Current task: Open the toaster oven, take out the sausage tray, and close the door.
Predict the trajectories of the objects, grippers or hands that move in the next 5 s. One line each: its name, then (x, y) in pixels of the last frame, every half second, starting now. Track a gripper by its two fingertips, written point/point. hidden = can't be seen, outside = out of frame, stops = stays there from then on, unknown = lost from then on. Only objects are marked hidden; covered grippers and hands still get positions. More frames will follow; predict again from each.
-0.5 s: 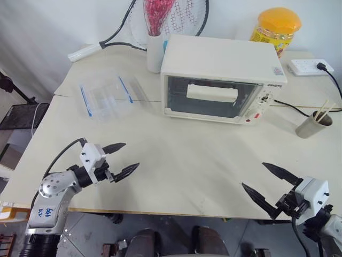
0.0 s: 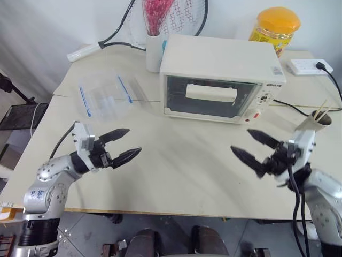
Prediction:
glass toaster oven door with white handle: (209, 99) (210, 108) (211, 117) (208, 125) (202, 135) (201, 137) (201, 137) (198, 136) (196, 136) (196, 135) (199, 135)
metal baking tray: hidden hidden (210, 82) (210, 82) (210, 82) (210, 82) (207, 82) (204, 82) (203, 82) (201, 98) (199, 117)
red sausage: hidden hidden (209, 81) (209, 81) (209, 81) (209, 81) (207, 81) (204, 80) (203, 80) (202, 96) (202, 116)
left gripper: (130, 130)/(142, 148) (139, 117)/(150, 130) (149, 104)/(157, 112) (166, 110)/(170, 113) (178, 129)/(179, 131) (165, 129)/(170, 138) (151, 123)/(165, 141) (158, 111)/(172, 128) (168, 85)/(182, 100) (162, 89)/(176, 103) (156, 105)/(166, 115)
right gripper: (247, 130)/(230, 147) (235, 128)/(221, 149) (223, 126)/(211, 151) (242, 132)/(228, 158) (279, 142)/(259, 165) (237, 104)/(217, 129) (220, 89)/(213, 96) (215, 89)/(215, 93) (214, 89)/(214, 92) (213, 107)/(213, 111) (213, 128)/(213, 133)

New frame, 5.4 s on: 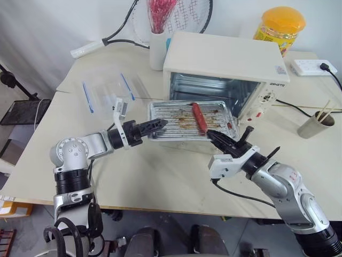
glass toaster oven door with white handle: (202, 136) (202, 136) (200, 135) (200, 135) (200, 135) (202, 136) (205, 134) (210, 107) (219, 99) (218, 98) (216, 98)
metal baking tray: (192, 121) (186, 129) (163, 128) (127, 130) (111, 132) (108, 131) (110, 131) (113, 134) (143, 140) (187, 157) (212, 167)
red sausage: (199, 118) (186, 126) (167, 129) (134, 129) (112, 130) (108, 129) (110, 128) (112, 132) (141, 139) (185, 154) (220, 158)
left gripper: (168, 122)/(166, 124) (164, 126)/(162, 128) (141, 129)/(141, 132) (110, 137)/(111, 139) (97, 141)/(98, 144) (95, 140)/(96, 143) (97, 140)/(98, 143) (98, 142)/(99, 145) (125, 144)/(125, 147) (166, 151)/(165, 154) (192, 155)/(190, 157)
right gripper: (207, 131)/(207, 134) (203, 137)/(203, 141) (236, 135)/(229, 148) (245, 142)/(244, 145) (234, 146)/(234, 148) (243, 147)/(243, 148) (239, 146)/(239, 148) (254, 117)/(253, 121) (265, 143)/(257, 155) (285, 173)/(270, 198) (290, 182)/(272, 206)

